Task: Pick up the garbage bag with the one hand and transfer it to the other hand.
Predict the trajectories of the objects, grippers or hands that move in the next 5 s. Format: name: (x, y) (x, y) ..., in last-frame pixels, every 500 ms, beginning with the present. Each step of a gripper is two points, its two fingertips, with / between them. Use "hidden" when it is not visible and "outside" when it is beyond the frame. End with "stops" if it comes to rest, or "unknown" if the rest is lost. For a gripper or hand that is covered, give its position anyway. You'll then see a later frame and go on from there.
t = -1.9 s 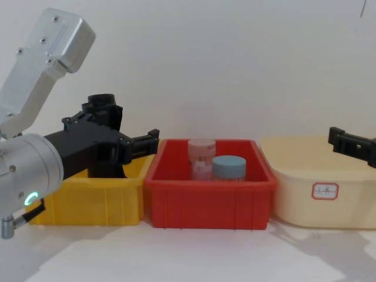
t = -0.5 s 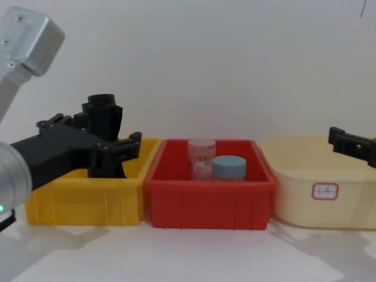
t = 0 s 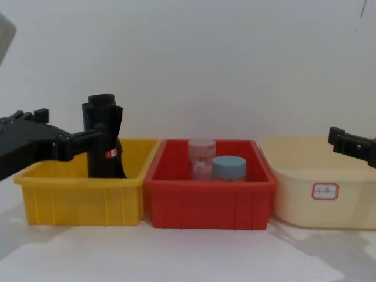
black garbage bag roll: (105, 162) (105, 162) (105, 162) (105, 162) (103, 148) (102, 125) (124, 66) (174, 41) (246, 45) (312, 54) (327, 56)
robot's left gripper: (50, 111)/(102, 127) (51, 113)/(100, 128) (70, 118)/(116, 130) (85, 119)/(126, 128) (95, 123)/(119, 126) (94, 92)/(112, 95) (113, 24)/(130, 25) outside (242, 0)/outside (316, 11)/(336, 9) (325, 11)/(345, 9)

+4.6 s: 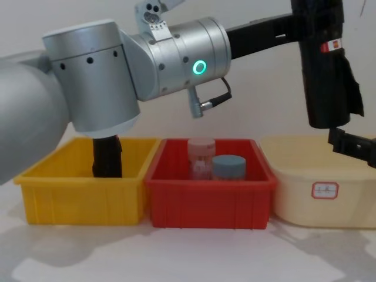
robot's left gripper: (321, 12)/(341, 9) (325, 12)/(345, 9) (326, 11)/(346, 9) (327, 12)/(347, 9) (327, 12)/(347, 9) (327, 12)/(347, 9) (325, 12)/(349, 9) (315, 13)/(362, 7) (312, 14)/(365, 7) stops
robot's right gripper: (330, 137)/outside (330, 137)/outside (327, 127)/outside (314, 115)/(365, 100) (298, 112)/(346, 95) (299, 103)/(330, 91) (295, 100)/(321, 91) (302, 97)/(327, 87) (352, 91)/outside outside outside

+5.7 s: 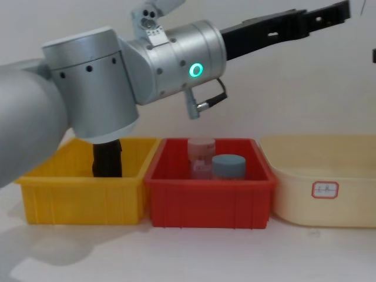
toothpick jar with blue lid: (229, 186) (229, 186) (229, 186) (229, 186) (229, 186) (229, 186) (229, 186) (229, 186) (229, 186) (229, 167) (238, 116)
robot's left gripper: (298, 11)/(349, 5) (227, 11)/(274, 7) (169, 3)/outside (153, 7)/(199, 1) (148, 9)/(193, 3) stops
robot's right gripper: (375, 56)/outside (324, 66)/(367, 50) (284, 87)/(323, 70) (255, 103)/(291, 87) (230, 124)/(263, 110) (212, 140)/(243, 128) (207, 153)/(238, 140) (210, 160)/(240, 147) (211, 170)/(239, 156) (215, 158)/(234, 148) (220, 100)/(241, 92)

